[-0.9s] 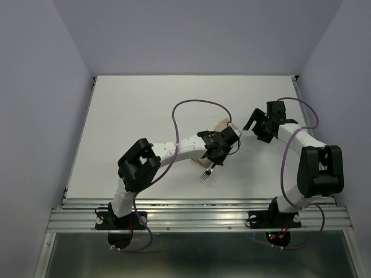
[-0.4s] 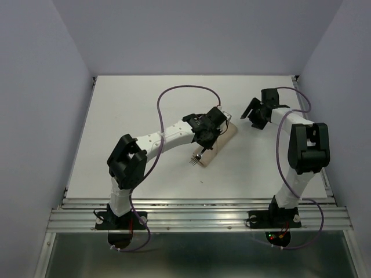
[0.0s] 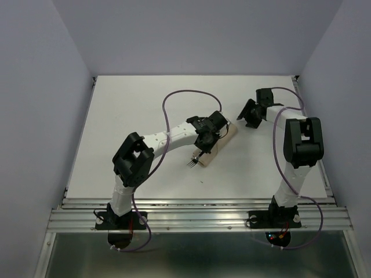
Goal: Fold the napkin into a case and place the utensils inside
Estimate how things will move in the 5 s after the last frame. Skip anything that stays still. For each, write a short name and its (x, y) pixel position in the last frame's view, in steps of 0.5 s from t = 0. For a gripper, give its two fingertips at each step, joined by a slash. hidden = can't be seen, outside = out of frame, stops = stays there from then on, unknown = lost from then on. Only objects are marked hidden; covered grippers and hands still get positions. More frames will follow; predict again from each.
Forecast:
metal fork: (203, 152) (201, 155) (200, 158) (206, 152) (210, 149) (212, 148) stops
robot's left gripper: (205, 151)/(206, 151) (203, 154)/(204, 154) (201, 156)/(202, 157) (208, 152)/(208, 152) (212, 149)/(213, 150) (213, 148)/(215, 150) (210, 149)/(215, 152) (209, 150)/(214, 153) (207, 151)/(212, 154) stops
robot's right gripper: (236, 119)/(244, 125) (231, 120)/(239, 126) (229, 121)/(237, 126) (227, 120)/(235, 125) stops

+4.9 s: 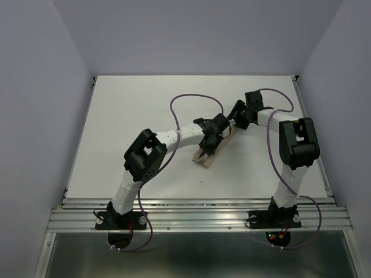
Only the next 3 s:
robot's left gripper: (209, 153)/(210, 154) (211, 150)/(213, 151) (214, 147)/(216, 148) (214, 146)/(217, 148) (210, 144)/(219, 150) (209, 142)/(219, 148) (203, 126)/(214, 131)
robot's right gripper: (225, 120)/(233, 126) (225, 120)/(233, 126) (225, 120)/(233, 126) (225, 121)/(233, 126) (235, 120)/(247, 127) (259, 107)/(275, 119) (268, 125)/(284, 138)

